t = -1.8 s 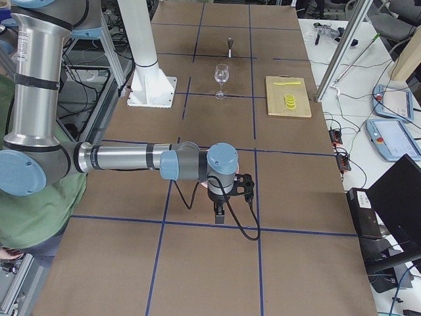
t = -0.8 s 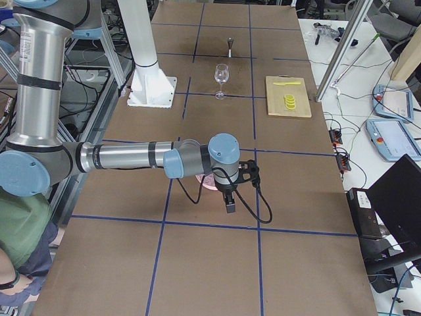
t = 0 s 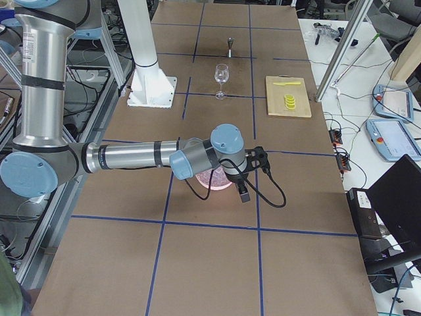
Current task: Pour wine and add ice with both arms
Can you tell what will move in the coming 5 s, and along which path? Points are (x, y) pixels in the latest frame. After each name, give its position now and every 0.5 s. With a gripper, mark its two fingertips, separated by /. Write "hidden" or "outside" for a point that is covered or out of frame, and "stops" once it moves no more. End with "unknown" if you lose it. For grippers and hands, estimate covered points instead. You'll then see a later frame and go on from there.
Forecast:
robot's left gripper: outside outside/(248, 4) (246, 18)/(242, 23) (241, 20)/(239, 26) (234, 25)/(233, 32) (230, 31)/(229, 38) (229, 37)/(229, 45) (229, 43)/(228, 50) (228, 46)/(227, 52) (227, 47)/(226, 53) (226, 49)/(225, 55)

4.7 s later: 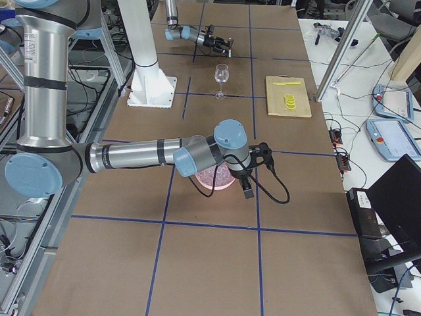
robot's left gripper: (227, 47)/(226, 53) (226, 49)/(225, 55) (229, 46)/(229, 52) (231, 45)/(230, 51) (231, 46)/(229, 52) (230, 47)/(230, 52) (231, 47)/(230, 52) (231, 48)/(230, 52) (231, 48)/(231, 50) (232, 44)/(232, 46) (233, 42)/(233, 43)

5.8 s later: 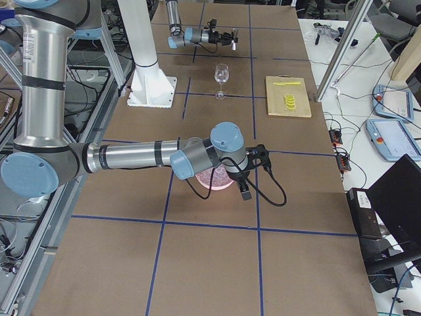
steel jigger: (234, 39) (234, 39) (234, 39) (234, 39) (229, 42) (225, 46) (221, 49) (221, 51) stops
robot's left gripper: (236, 41)/(236, 42) (236, 42)/(236, 44) (235, 43)/(235, 44) (235, 41)/(235, 42) (233, 40)/(233, 42) (225, 47)/(225, 50) (224, 51)/(224, 54) (224, 53)/(224, 57) (225, 56)/(225, 60) stops

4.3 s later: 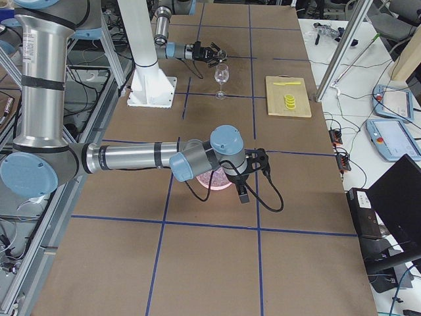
steel jigger: (222, 55) (223, 54) (223, 54) (224, 54) (224, 52) (223, 51) (223, 48) (223, 45) (223, 43) stops
robot's left gripper: (226, 57)/(225, 61) (228, 55)/(227, 59) (228, 53)/(228, 56) (228, 52)/(228, 55) (227, 52)/(227, 55) (227, 48)/(226, 51) (226, 47)/(226, 50) (226, 43)/(226, 47) (228, 40)/(227, 44) (226, 43)/(225, 47) (224, 42)/(223, 45)

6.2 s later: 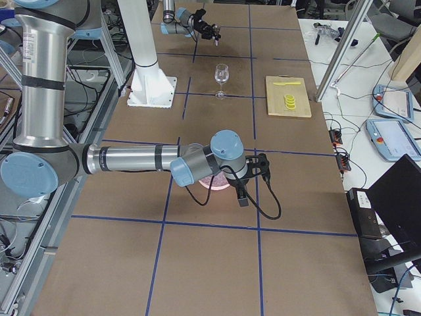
steel jigger: (216, 36) (222, 37) (228, 39) (230, 39) (230, 43) (230, 44) stops
robot's left gripper: (218, 39)/(217, 41) (221, 42)/(219, 44) (229, 43)/(228, 44) (231, 45)/(230, 46) (231, 47)/(230, 49) (232, 48)/(231, 49) (231, 49)/(230, 50) (231, 49)/(230, 51) (231, 50)/(230, 51) (231, 50)/(230, 52) (232, 47)/(230, 50)

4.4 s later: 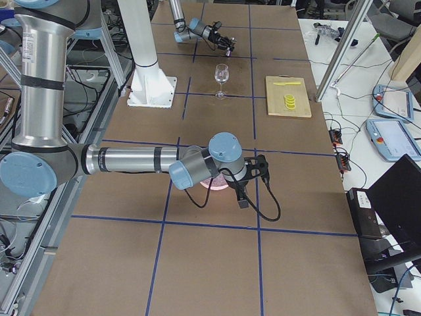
robot's left gripper: (231, 50)/(230, 52) (232, 48)/(230, 51) (233, 45)/(230, 49) (232, 44)/(228, 50) (232, 44)/(228, 50) (233, 38)/(229, 45) (236, 32)/(231, 39) (252, 22)/(247, 31) (267, 2)/(262, 12) outside outside

